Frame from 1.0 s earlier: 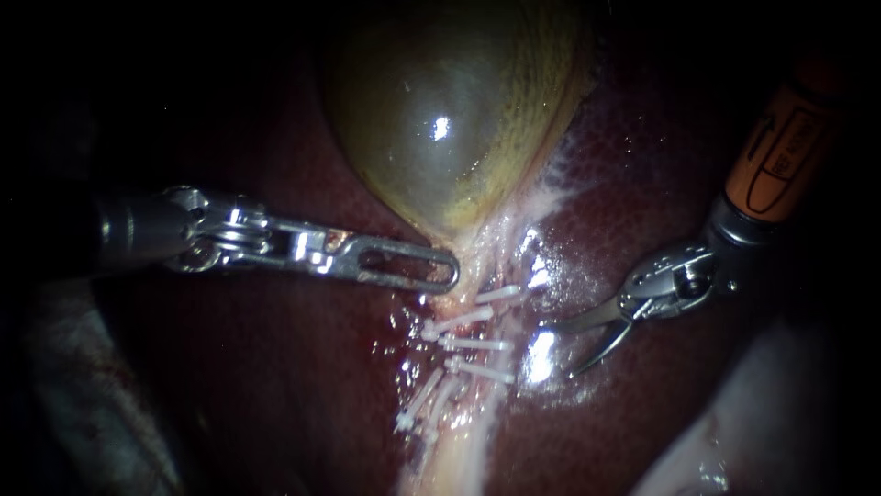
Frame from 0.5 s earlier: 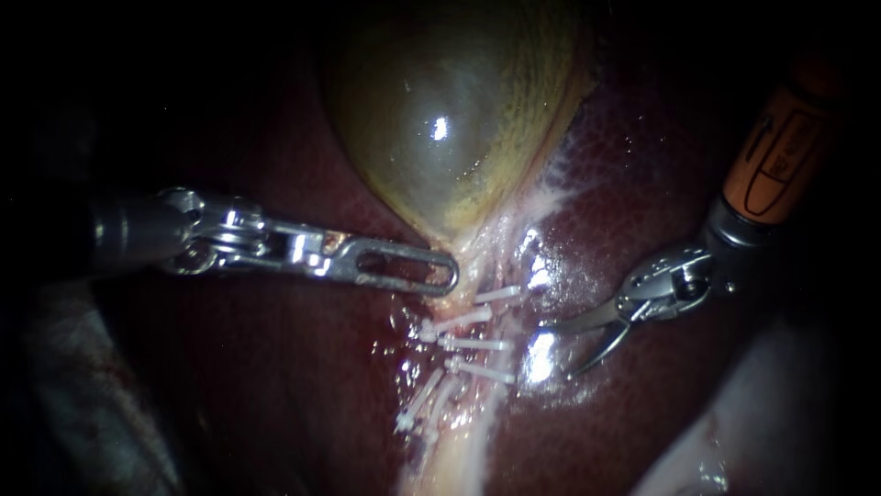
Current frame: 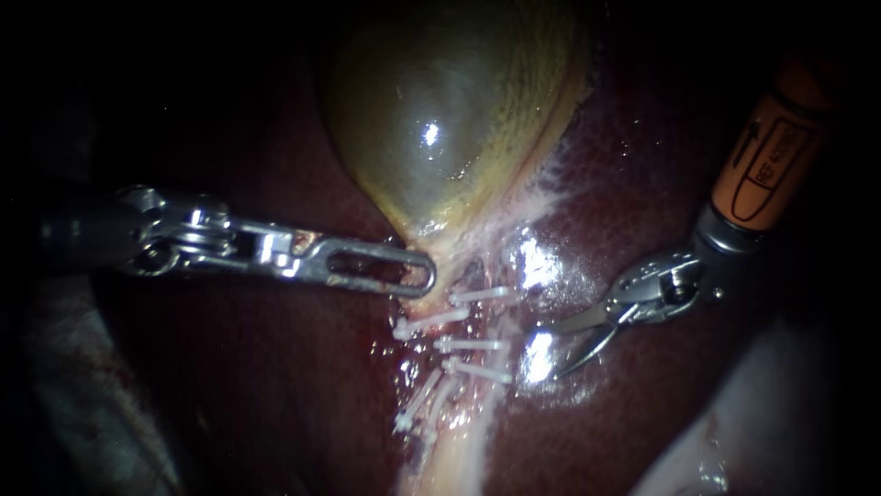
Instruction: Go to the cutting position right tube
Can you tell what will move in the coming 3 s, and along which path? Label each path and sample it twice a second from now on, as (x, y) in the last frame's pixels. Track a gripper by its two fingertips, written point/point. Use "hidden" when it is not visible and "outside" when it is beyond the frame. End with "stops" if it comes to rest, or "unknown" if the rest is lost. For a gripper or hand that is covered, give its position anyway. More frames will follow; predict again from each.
white surgical clip: (431, 324) (410, 333) stops
white surgical clip: (480, 295) (465, 304) stops
left gripper: (435, 273)/(431, 280) (414, 284)/(410, 289) stops
right gripper: (531, 327)/(556, 379) (504, 321)/(520, 369) (485, 317)/(496, 358) (475, 316)/(483, 354) (467, 320)/(471, 357) (456, 323)/(462, 360) (454, 324)/(458, 360)

